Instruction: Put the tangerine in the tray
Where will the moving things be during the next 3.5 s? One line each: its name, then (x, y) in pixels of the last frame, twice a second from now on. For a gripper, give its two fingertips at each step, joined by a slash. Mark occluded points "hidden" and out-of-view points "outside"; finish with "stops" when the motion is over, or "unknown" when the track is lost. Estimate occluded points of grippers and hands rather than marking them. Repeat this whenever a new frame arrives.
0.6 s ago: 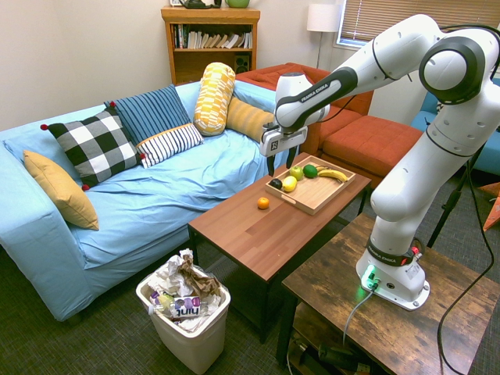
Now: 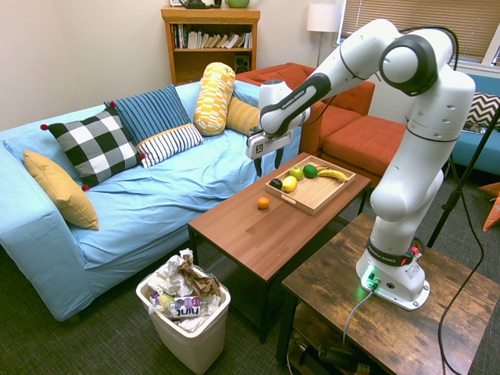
orange tangerine: (263, 203) (263, 203) (263, 203) (263, 203) (263, 204) (266, 194) (301, 182) (319, 187)
robot gripper: (259, 177)/(277, 168) (258, 189)/(275, 182) (257, 202)/(274, 195) (257, 204)/(272, 198) (257, 205)/(269, 201) (260, 197)/(270, 192) (295, 185)/(305, 180) (313, 189)/(324, 185)

